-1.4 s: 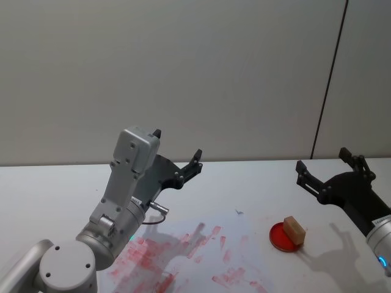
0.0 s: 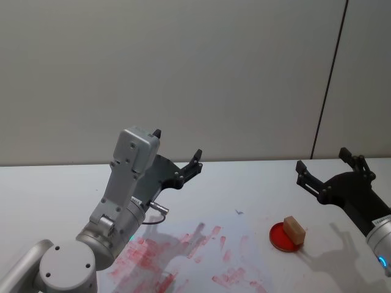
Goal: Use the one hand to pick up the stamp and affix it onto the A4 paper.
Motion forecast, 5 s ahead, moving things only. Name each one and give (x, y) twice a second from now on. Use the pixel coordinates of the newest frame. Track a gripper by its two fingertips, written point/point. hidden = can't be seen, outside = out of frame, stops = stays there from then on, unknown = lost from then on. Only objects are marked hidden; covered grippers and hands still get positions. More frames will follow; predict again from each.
wooden stamp: (294, 231) (294, 231) (294, 231) (294, 231) (294, 231) (294, 231) (289, 225) (284, 220) (269, 211) (234, 224) (207, 243)
robot's right gripper: (301, 167)/(341, 154) (302, 167)/(342, 155) (307, 189)/(346, 176) (298, 216)/(335, 204) (283, 231)/(319, 217) (280, 236)/(309, 224) (286, 234)/(300, 228) (288, 231)/(295, 228) (267, 213)/(275, 209) (230, 219)/(237, 214) (202, 261)/(208, 255)

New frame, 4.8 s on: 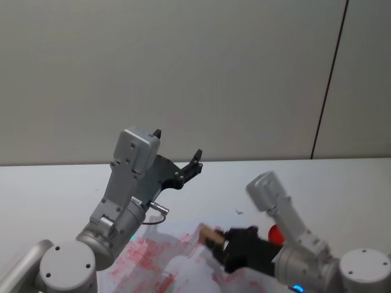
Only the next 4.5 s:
wooden stamp: (211, 237) (201, 253) (199, 248) (207, 211) (244, 200) (268, 211) (292, 222) (296, 226) (294, 228) (294, 228)
robot's right gripper: (210, 243)/(217, 237) (196, 271)/(201, 264) (193, 269)/(198, 262) (203, 221)/(209, 215) (243, 209)/(250, 204) (280, 221)/(286, 216) (295, 229)/(302, 224) (291, 230)/(297, 225) (285, 232)/(298, 222) (279, 237)/(304, 217)

